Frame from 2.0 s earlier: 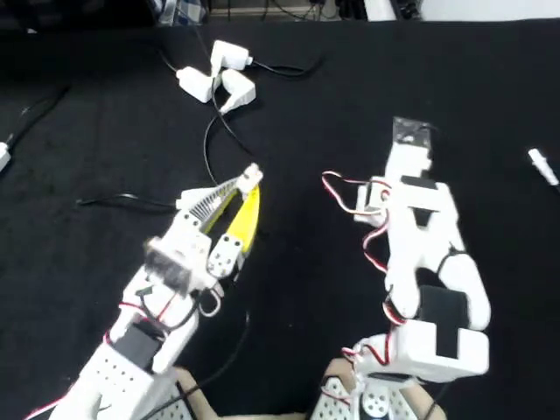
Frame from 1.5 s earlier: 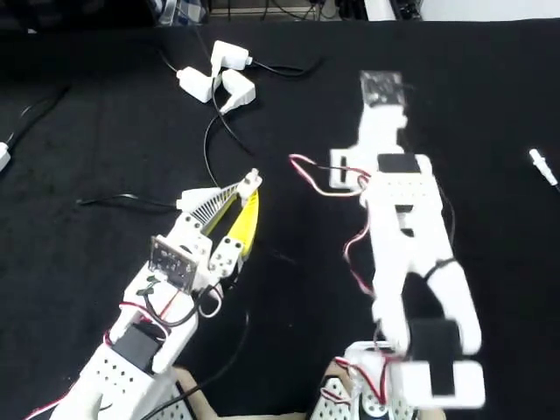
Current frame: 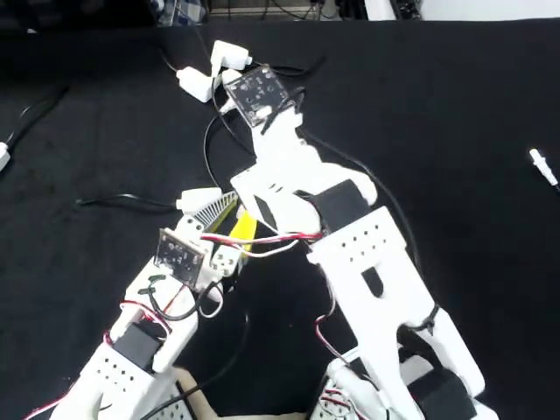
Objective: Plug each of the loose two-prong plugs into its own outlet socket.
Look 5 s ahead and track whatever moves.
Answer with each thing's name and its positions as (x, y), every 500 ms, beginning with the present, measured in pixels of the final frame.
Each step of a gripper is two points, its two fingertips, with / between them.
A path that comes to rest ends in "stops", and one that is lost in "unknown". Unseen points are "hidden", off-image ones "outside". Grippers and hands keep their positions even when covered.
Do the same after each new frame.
white two-prong plug with black cord: hidden hidden hidden (193, 179) hidden (182, 200) (189, 179) (203, 182) (204, 186) (212, 191) (211, 188)
left gripper: (238, 192)/(252, 207) (220, 188)/(233, 199) (201, 184)/(214, 190) (183, 179)/(194, 182) (171, 197)/(182, 199) (175, 196)/(189, 196) (182, 177)/(196, 177) (196, 180)/(210, 179) (197, 184)/(211, 183) (205, 190)/(219, 188) (204, 187)/(218, 185)
right gripper: (261, 198)/(291, 186) (309, 201)/(335, 195) (356, 205)/(380, 204) (404, 208)/(425, 213) (399, 230)/(418, 234) (396, 242)/(413, 247) stops

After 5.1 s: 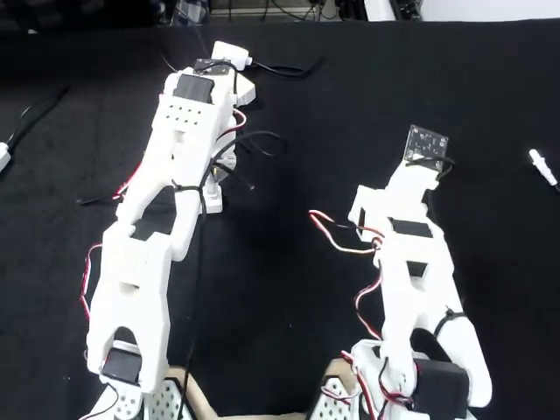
white two-prong plug with black cord: (211, 187) (207, 192) (206, 195) (207, 199) (208, 199) (206, 197) (205, 196) (205, 196) hidden hidden hidden
left gripper: (204, 186)/(218, 184) (200, 190)/(214, 188) (199, 193)/(213, 192) (200, 197)/(213, 195) (199, 198)/(217, 195) (157, 178)/(202, 167) (109, 171)/(174, 150) (31, 214)/(94, 176) (49, 247)/(105, 203) (67, 280)/(117, 230) (71, 286)/(119, 235)
right gripper: (392, 241)/(409, 245) (392, 241)/(409, 245) (392, 241)/(409, 245) (392, 241)/(409, 245) (392, 241)/(409, 245) (380, 239)/(399, 241) (357, 238)/(378, 236) (290, 239)/(311, 225) (242, 230)/(261, 209) (195, 221)/(212, 194) (194, 187)/(213, 162)

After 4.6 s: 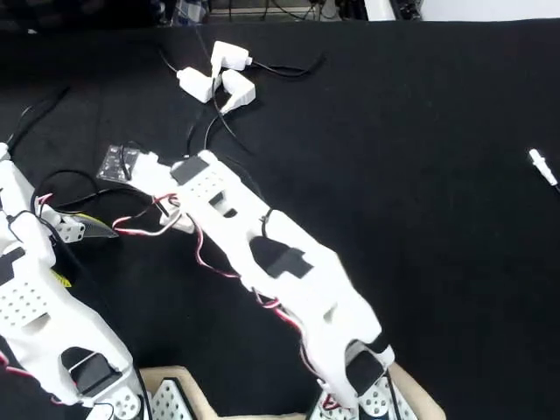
left gripper: (71, 286)/(119, 235) (71, 286)/(119, 235) (71, 286)/(119, 235) (71, 286)/(119, 235) (71, 286)/(119, 235) (72, 286)/(120, 236) (72, 286)/(120, 236) (72, 286)/(120, 236) (72, 285)/(119, 238) (59, 264)/(96, 229) (0, 200)/(20, 169)
right gripper: (185, 219)/(202, 191) (196, 179)/(215, 155) (207, 139)/(228, 120) (217, 106)/(240, 90) (219, 100)/(243, 83) (215, 103)/(244, 83) (232, 129)/(263, 112) (253, 177)/(279, 162) (275, 217)/(298, 202) (296, 229)/(315, 216) (296, 229)/(315, 216)

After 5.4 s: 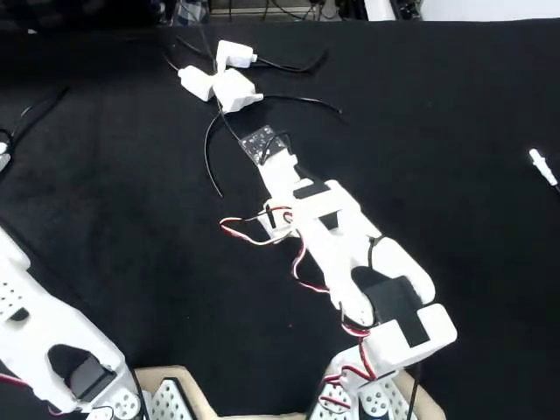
left gripper: (0, 175)/(8, 161) (0, 156)/(7, 165) (0, 153)/(13, 172) (0, 152)/(7, 165) (0, 154)/(6, 166) (0, 157)/(5, 169) outside (0, 162)/(15, 175) outside (0, 138)/(12, 146) (95, 140)/(118, 140)

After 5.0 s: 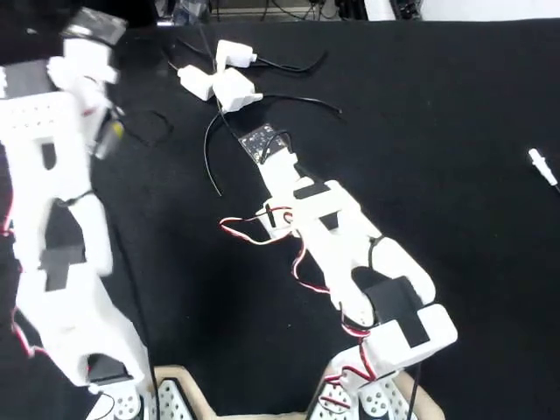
white outlet socket with black cord: hidden (165, 235) (174, 253) (178, 258) (178, 256) (178, 256) (178, 256) (188, 260) (197, 264) stops
left gripper: (95, 140)/(118, 140) (164, 229)/(185, 238) (169, 249)/(200, 267) (167, 227)/(204, 239) (150, 220)/(178, 220) (153, 245)/(165, 248) (150, 239)/(161, 241) (163, 254)/(174, 255) (173, 257)/(183, 257) (164, 224)/(173, 222) (169, 233)/(177, 230)
right gripper: (296, 229)/(315, 216) (322, 220)/(344, 213) (322, 220)/(344, 213) (322, 220)/(344, 213) (322, 220)/(344, 212) (322, 219)/(344, 211) (322, 219)/(344, 211) (322, 219)/(344, 211) (326, 216)/(347, 209) (334, 209)/(356, 203) (447, 161)/(473, 160)

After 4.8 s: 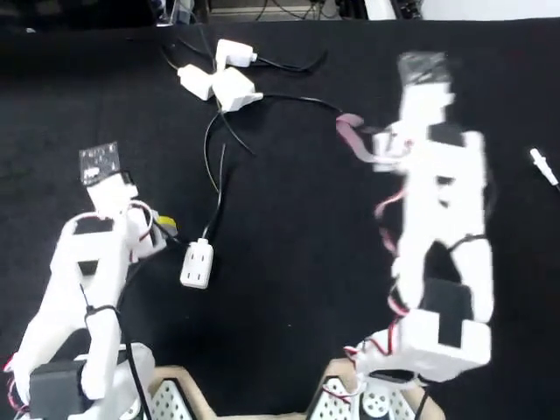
right gripper: (409, 170)/(433, 170) (503, 149)/(533, 145) (514, 160)/(541, 152) (525, 172)/(548, 159) (536, 180)/(556, 165) (541, 180)/(558, 167) (543, 181)/(556, 171) (551, 188)/(558, 178) (558, 194)/(558, 186) (475, 165)/(481, 159) (392, 137)/(402, 132)

